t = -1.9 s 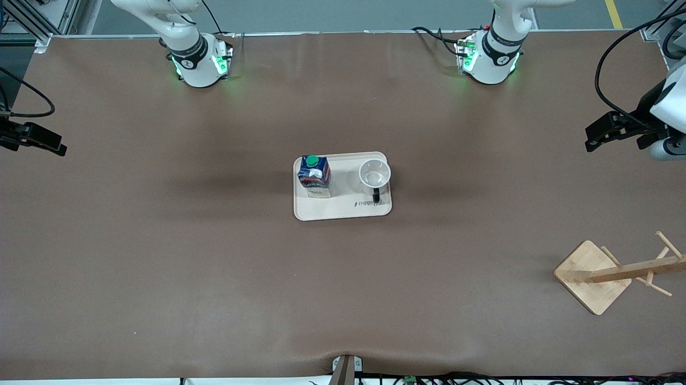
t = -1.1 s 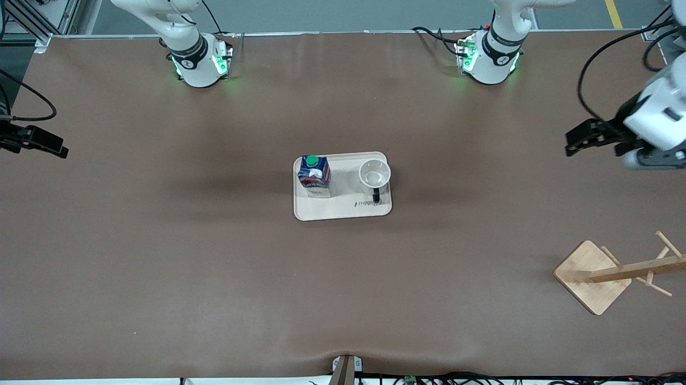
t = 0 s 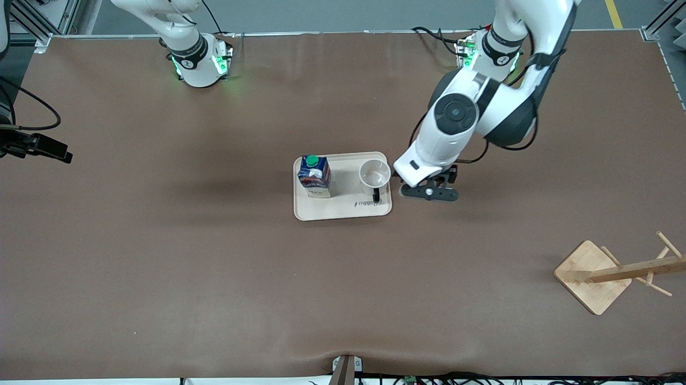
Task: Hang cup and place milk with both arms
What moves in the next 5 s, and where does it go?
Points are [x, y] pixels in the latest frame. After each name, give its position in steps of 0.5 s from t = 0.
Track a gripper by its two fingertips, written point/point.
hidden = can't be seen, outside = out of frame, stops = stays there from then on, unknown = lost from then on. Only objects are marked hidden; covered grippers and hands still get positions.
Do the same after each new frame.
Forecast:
blue milk carton: [314, 175] [314, 175] [314, 175] [314, 175] [314, 175] [314, 175] [314, 175] [314, 176] [315, 176] [310, 176] [298, 176]
white smiley mug with black handle: [374, 176] [374, 176] [374, 176] [372, 180] [370, 183] [376, 184] [392, 187] [414, 192] [460, 202] [503, 209] [540, 210]
robot's left gripper: [403, 178]/[435, 182] [378, 184]/[406, 185] [377, 177]/[398, 177] [384, 177]/[386, 177] [384, 181]/[386, 180] [388, 178]/[390, 177] [397, 178]/[399, 177] [430, 185]/[433, 184] [479, 198]/[482, 198] [526, 208]/[529, 208] [565, 207]/[567, 207]
robot's right gripper: [26, 154]/[69, 159] [26, 155]/[68, 160] [27, 155]/[69, 160] [32, 158]/[73, 162] [48, 162]/[89, 165] [90, 175]/[129, 174] [176, 183]/[209, 185] [243, 170]/[276, 176] [296, 156]/[326, 163] [302, 162]/[328, 170] [292, 164]/[313, 171]

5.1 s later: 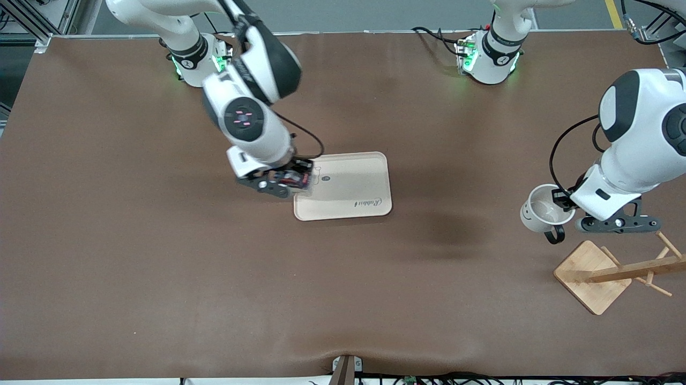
blue milk carton: [296, 176] [200, 184] [145, 187] [142, 188] [146, 189] stops
white smiley mug with black handle: [547, 211] [563, 210] [571, 209] [583, 205] [610, 200] [639, 199] [650, 210] [650, 235] [647, 239] [642, 251] [642, 248]
robot's left gripper: [567, 207]/[570, 207] [584, 208]/[587, 208] [595, 205]/[598, 205] [595, 202]/[598, 203] [652, 197]/[655, 198] [666, 201]/[669, 202] [677, 212]/[680, 212] [684, 219]/outside [656, 222]/outside [625, 191]/[668, 190] [630, 171]/[675, 168]
robot's right gripper: [280, 163]/[302, 170] [178, 172]/[200, 177] [109, 174]/[129, 178] [121, 178]/[139, 183] [126, 180]/[144, 185] [119, 178]/[143, 183] [113, 175]/[141, 181] [103, 175]/[133, 181] [67, 166]/[102, 171] [28, 131]/[69, 135] [11, 109]/[52, 116]

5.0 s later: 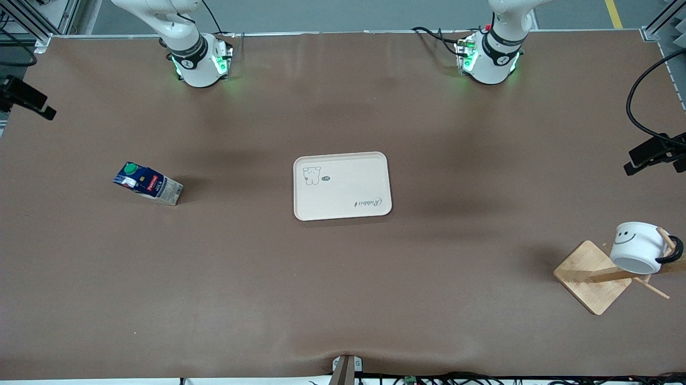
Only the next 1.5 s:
robot's left gripper: [630, 171]/[675, 168] [625, 161]/[672, 160] [604, 140]/[652, 138] [589, 138]/[636, 134]
robot's right gripper: [12, 108]/[53, 115] [4, 106]/[47, 113] [8, 116]/[50, 123] [14, 123]/[55, 130]

